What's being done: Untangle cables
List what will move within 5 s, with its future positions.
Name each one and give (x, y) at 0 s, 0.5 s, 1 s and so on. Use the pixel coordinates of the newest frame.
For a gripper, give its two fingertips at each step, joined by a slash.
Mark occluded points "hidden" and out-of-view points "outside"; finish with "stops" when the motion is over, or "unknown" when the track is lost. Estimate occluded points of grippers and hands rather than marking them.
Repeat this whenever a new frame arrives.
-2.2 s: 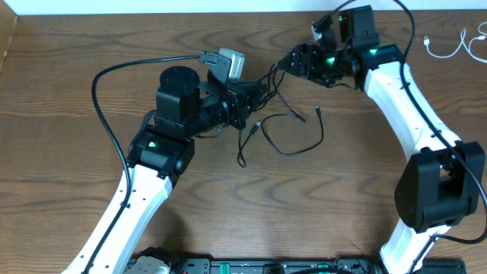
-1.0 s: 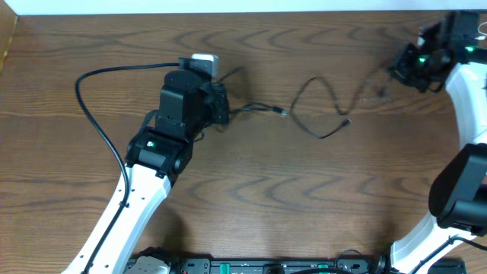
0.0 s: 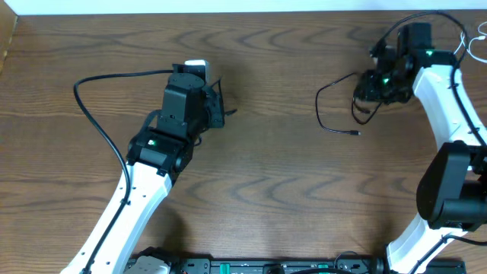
thin black cable: (347, 105) (343, 103) (341, 103) (337, 106) (334, 114) (338, 124) (392, 97) (458, 61) hidden hidden (484, 122)
thick black cable: (215, 111) (215, 113) (215, 113) (215, 113) (215, 113) (215, 113) (222, 124) (231, 139) stops
robot's left gripper: (212, 95)/(213, 95) (212, 98)/(214, 98) (212, 99)/(214, 99) (213, 99)/(214, 99) (213, 99)/(215, 99) (213, 101)/(215, 101) (206, 102)/(222, 102) stops
robot's right gripper: (354, 93)/(366, 94) (333, 86)/(352, 88) (338, 91)/(353, 91) (316, 114)/(329, 109) (312, 126)/(321, 121) (316, 126)/(316, 126) (373, 50)/(373, 50) outside outside outside (465, 24)/outside

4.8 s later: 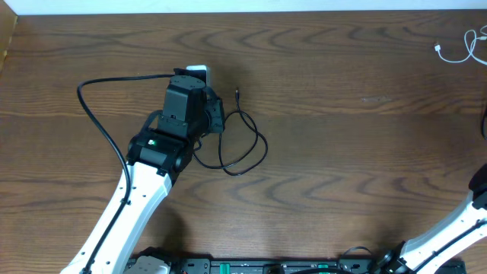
thick black cable: (231, 139) (231, 139) (231, 139) (231, 139) (230, 141) (230, 145) (243, 135) (330, 84) (450, 85) (467, 106) (463, 119)
robot's left gripper: (206, 102)/(222, 102) (194, 104)/(209, 101) (156, 118)/(168, 111) (152, 118)/(164, 111) (151, 118)/(162, 111) (150, 118)/(162, 111) (156, 120)/(170, 111) (159, 120)/(173, 112) (160, 120)/(174, 111) (160, 119)/(174, 110) (160, 121)/(178, 109)
robot's right gripper: outside (356, 36)/(386, 44) (275, 97)/(305, 95) (256, 128)/(284, 123) (249, 144)/(277, 139) (257, 153)/(270, 150) (265, 135)/(265, 135) (364, 47)/(364, 47) outside outside outside

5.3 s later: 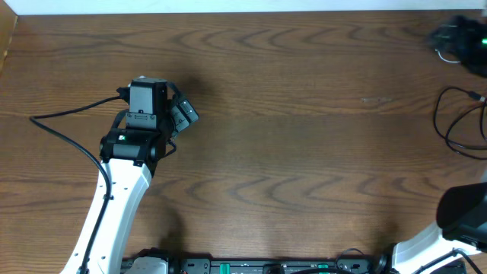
robot's left gripper: (155, 125)/(187, 105) (157, 125)/(189, 105) (157, 125)/(189, 105) (157, 125)/(189, 105) (157, 125)/(189, 105) (157, 125)/(189, 105) (157, 125)/(189, 105) (157, 125)/(189, 105) (157, 125)/(189, 105) (154, 127)/(186, 106) (118, 140)/(153, 122)
robot's right gripper: (416, 36)/(446, 53) (359, 67)/(399, 69) (377, 85)/(424, 84) (392, 83)/(450, 66) (367, 125)/(418, 109) (351, 153)/(395, 138) (347, 161)/(389, 147) stops

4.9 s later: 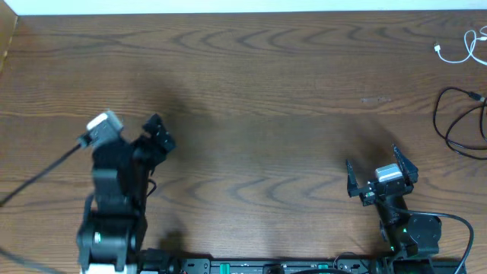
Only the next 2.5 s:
robot's left gripper: (122, 139)/(156, 118) (123, 149)/(162, 141) (132, 153)/(173, 151) (136, 156)/(176, 154) stops

